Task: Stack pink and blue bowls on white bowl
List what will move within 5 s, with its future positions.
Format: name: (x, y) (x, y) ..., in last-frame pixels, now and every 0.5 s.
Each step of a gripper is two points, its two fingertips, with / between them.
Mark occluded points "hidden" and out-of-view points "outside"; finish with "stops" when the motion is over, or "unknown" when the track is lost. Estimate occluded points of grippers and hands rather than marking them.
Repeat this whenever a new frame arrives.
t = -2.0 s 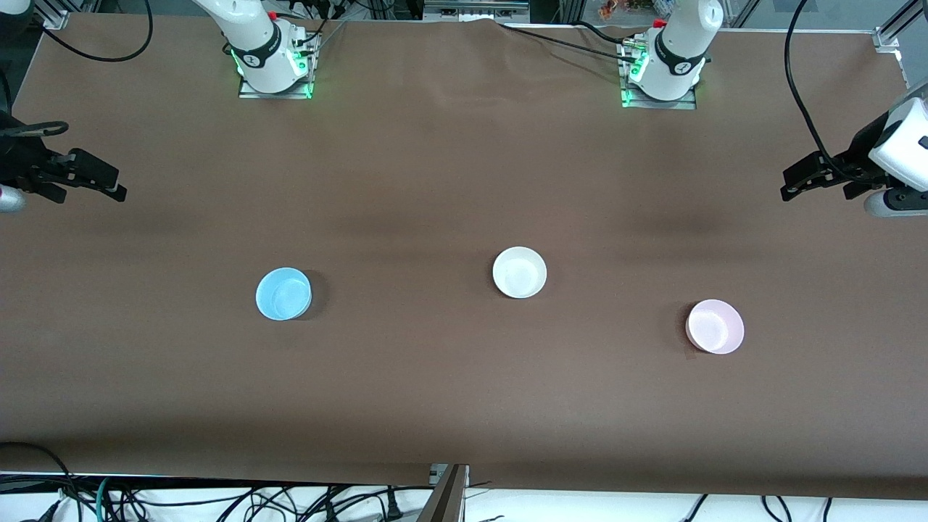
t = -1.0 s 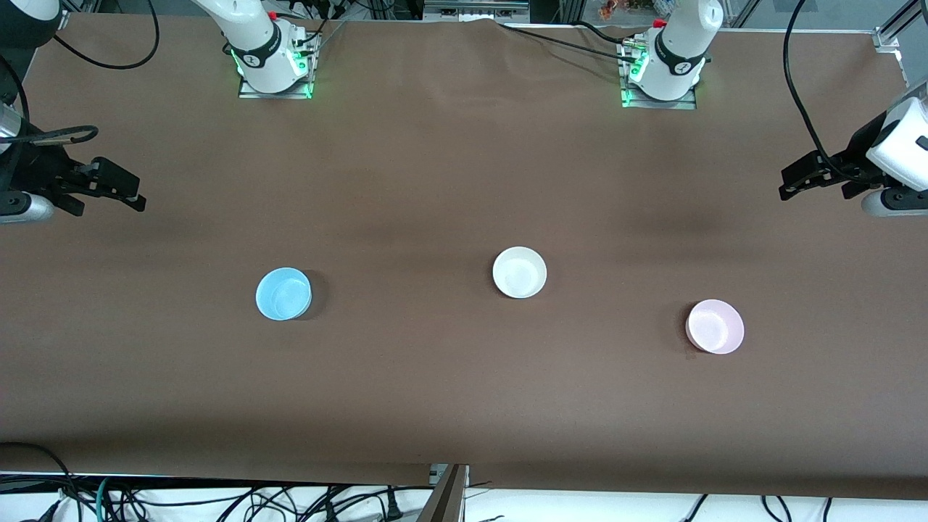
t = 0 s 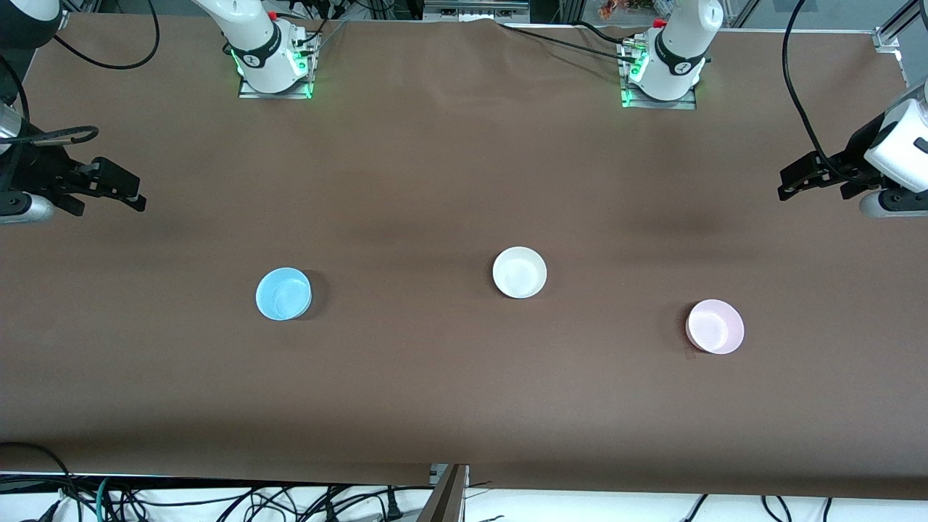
pink bowl: (715, 326) (715, 326) (715, 326) (715, 326) (715, 326) (715, 326) (716, 326) (719, 326) (722, 326) (724, 323) (695, 318)
robot's left gripper: (782, 195)/(839, 193) (778, 198)/(835, 196) (772, 205)/(827, 203) (774, 206)/(829, 204) (803, 241)/(855, 246) (764, 307)/(807, 323) (736, 327)/(775, 345) (728, 329)/(759, 344) (740, 337)/(744, 340) (744, 338)/(745, 338) (729, 328)/(730, 329)

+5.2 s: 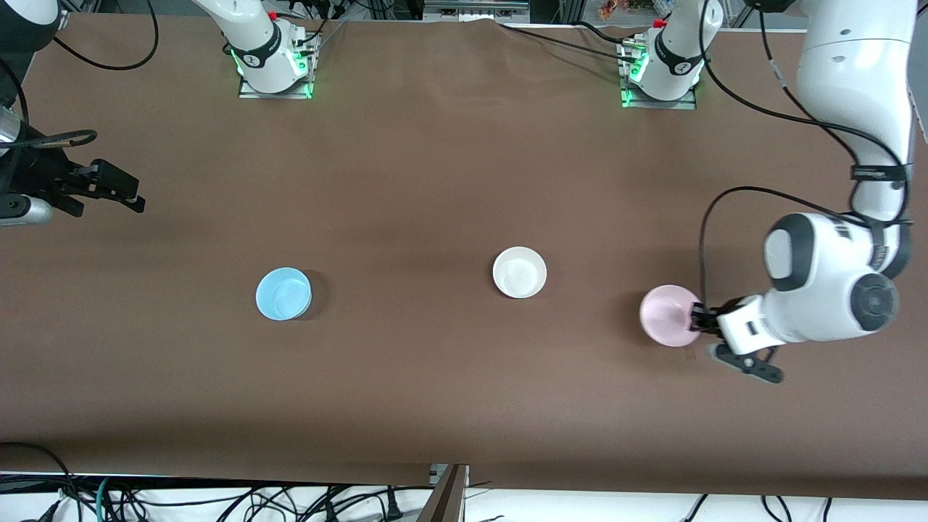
pink bowl: (671, 315) (558, 285) (527, 271) (521, 267) stops
robot's left gripper: (692, 326)/(693, 326) (576, 293)/(577, 294) (538, 268)/(540, 268) (546, 270)/(547, 270) (543, 276)/(544, 277) (537, 276)/(548, 278) (548, 265)/(588, 274) (658, 248)/(713, 253) (715, 185)/(775, 188) (751, 197)/(807, 204) (775, 186)/(837, 190)
robot's right gripper: (84, 211)/(140, 207) (81, 210)/(138, 207) (81, 212)/(139, 209) (114, 221)/(171, 215) (129, 230)/(183, 229) (147, 239)/(198, 238) (190, 261)/(234, 261) (219, 278)/(259, 278) (230, 289)/(268, 289) (244, 294)/(271, 294) (264, 295)/(268, 295)

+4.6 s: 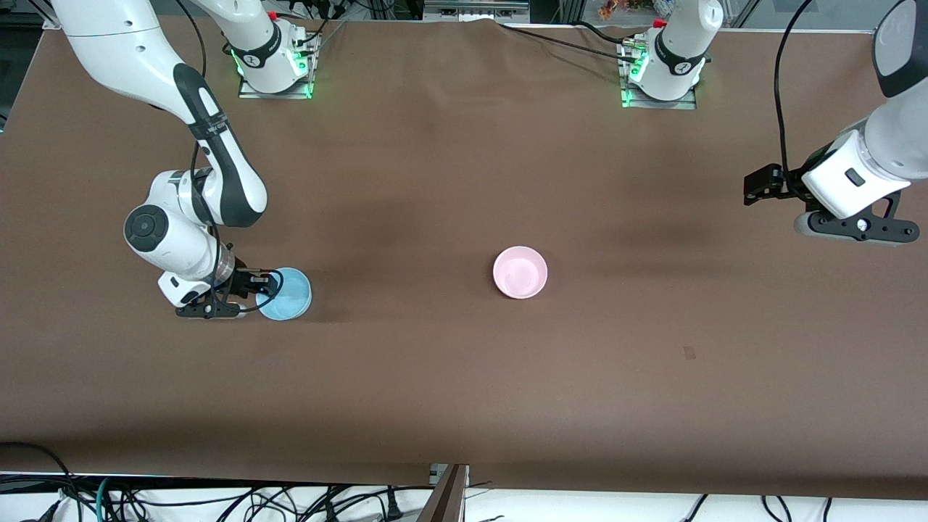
blue bowl: (284, 294) (291, 296) (297, 296) (376, 276) (462, 258) (509, 264) (520, 267) (522, 267) (520, 269) stops
robot's left gripper: (749, 199)/(805, 206) (774, 181)/(836, 186) (765, 181)/(826, 186) stops
robot's right gripper: (246, 294)/(271, 295) (265, 296)/(268, 296) (271, 294)/(272, 294) (322, 277)/(323, 278) (439, 249)/(440, 249) (488, 256)/(489, 256) (498, 257)/(499, 258) (499, 257)/(500, 257) (497, 260)/(498, 260) (497, 263)/(499, 264) (492, 260)/(518, 272)

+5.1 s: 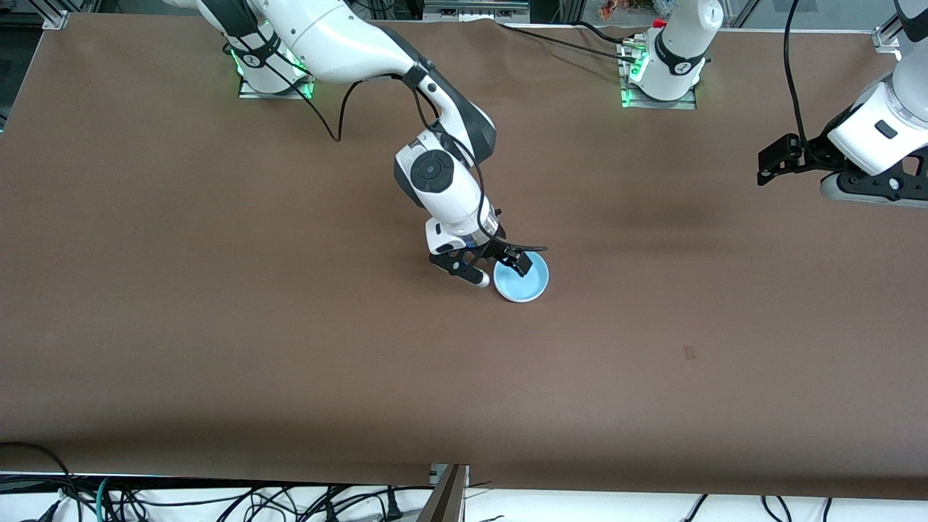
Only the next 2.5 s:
robot's right gripper: (492, 259)/(521, 273) (440, 251)/(476, 273) (298, 215)/(344, 231) (217, 196)/(264, 206) (167, 198)/(216, 201) (153, 175)/(206, 171)

